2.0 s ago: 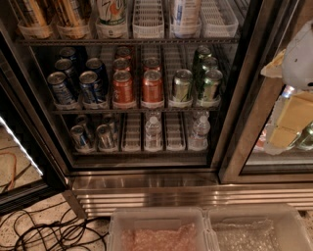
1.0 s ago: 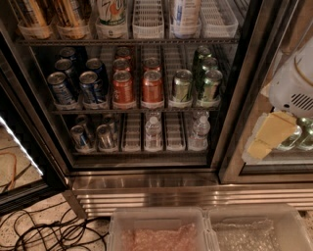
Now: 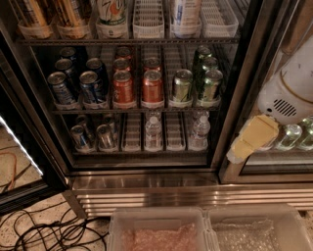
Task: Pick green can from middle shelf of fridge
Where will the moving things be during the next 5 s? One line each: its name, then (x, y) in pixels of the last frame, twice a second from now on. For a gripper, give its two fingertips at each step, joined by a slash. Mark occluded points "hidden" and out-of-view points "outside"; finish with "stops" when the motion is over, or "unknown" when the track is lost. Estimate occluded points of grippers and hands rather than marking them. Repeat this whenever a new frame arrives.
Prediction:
robot gripper: (233, 159)/(266, 101) (209, 153)/(246, 105) (193, 150)/(230, 107) (185, 146)/(223, 107) (178, 138)/(215, 106) (178, 126)/(213, 99) (177, 117)/(211, 94) (174, 114)/(207, 93) (173, 109)/(205, 91) (176, 104)/(205, 87) (179, 99)/(206, 83)

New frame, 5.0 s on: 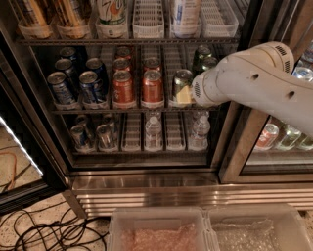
robot gripper: (179, 99)/(206, 83) (175, 95)/(203, 82) (172, 92)/(200, 80) (171, 88)/(199, 78) (171, 85)/(198, 77) (170, 83)/(197, 76) (169, 81)/(197, 76) (170, 81)/(195, 76) (172, 81)/(192, 78) (173, 81)/(193, 79) (178, 82)/(198, 80)

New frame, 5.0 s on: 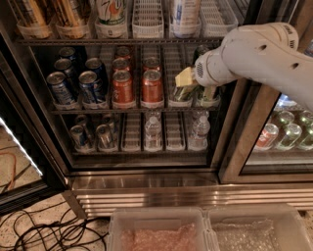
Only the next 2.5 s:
green soda can: (185, 88) (190, 94) (195, 101) (186, 125) (176, 150) (170, 167)
robot gripper: (178, 82)/(198, 80) (181, 88)/(202, 88) (184, 94)/(207, 95) (175, 118)/(199, 119) (166, 142)/(190, 143) (160, 158)/(185, 159)

